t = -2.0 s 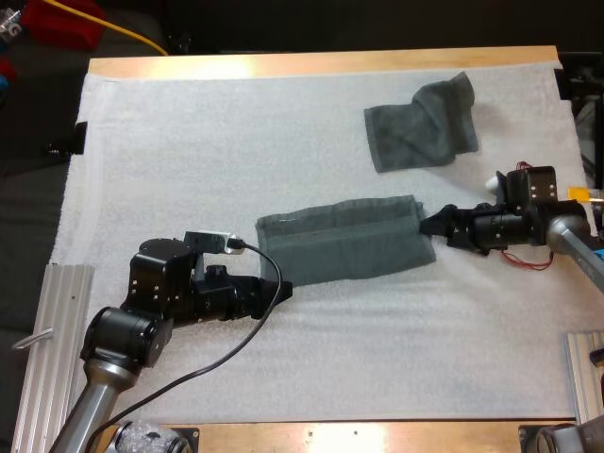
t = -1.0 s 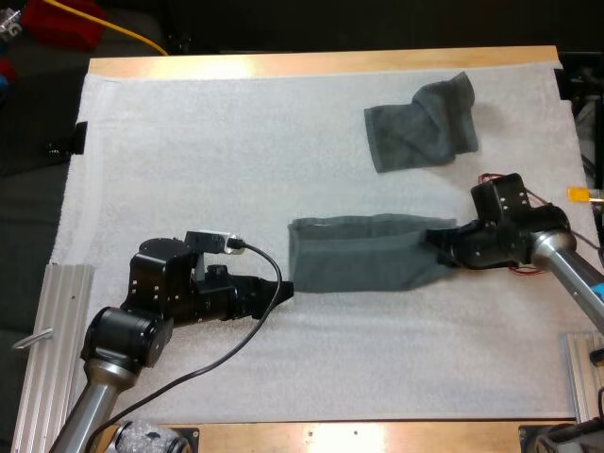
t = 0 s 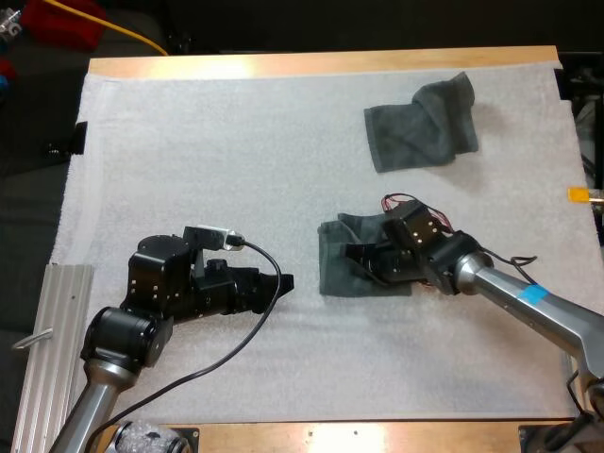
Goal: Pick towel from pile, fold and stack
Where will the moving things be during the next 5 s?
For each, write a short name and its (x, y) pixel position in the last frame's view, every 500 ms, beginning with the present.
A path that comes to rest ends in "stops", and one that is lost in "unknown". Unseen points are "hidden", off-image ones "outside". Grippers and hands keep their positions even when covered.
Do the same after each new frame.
dark gray towel: (366, 255) (364, 256) (363, 257) (363, 257) (363, 257) (363, 257) (363, 257) (363, 257) (352, 259) (337, 262) (263, 254)
robot's left gripper: (270, 280) (270, 280) (270, 280) (270, 280) (271, 272) (288, 269) (321, 279) (333, 270) (355, 275) (312, 274) (234, 260)
robot's right gripper: (363, 269) (342, 260) (335, 271) (383, 263) (411, 264) (416, 264) (417, 269) stops

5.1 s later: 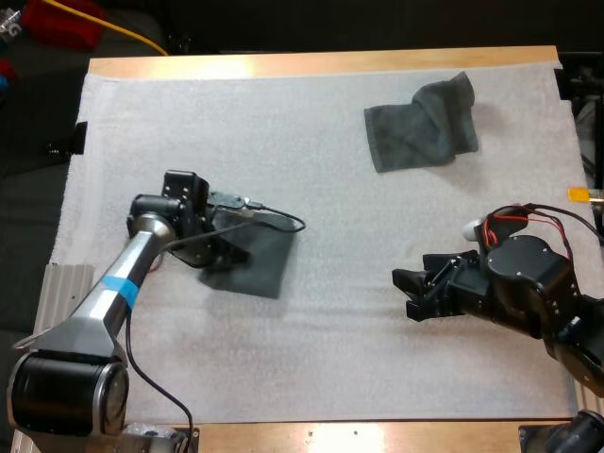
dark gray towel: (248, 253) (182, 256) (158, 259) stops
robot's left gripper: (219, 256) (153, 262) (131, 265) (127, 236) (158, 220) (178, 233) (169, 243) (163, 255) (143, 290) (136, 351) (143, 398)
robot's right gripper: (419, 272) (419, 272) (419, 272) (419, 272) (432, 265) (486, 242) (554, 229) (590, 239) outside outside outside

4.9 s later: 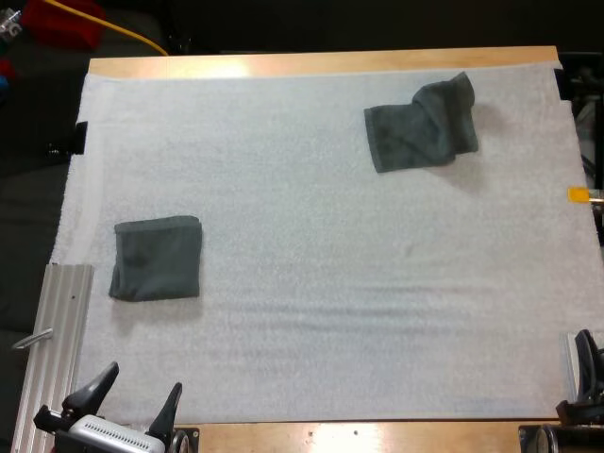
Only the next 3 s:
robot's left gripper: (141, 394) (149, 399) (161, 351) (168, 342) stops
robot's right gripper: outside (601, 331) (589, 321) (578, 320) stops

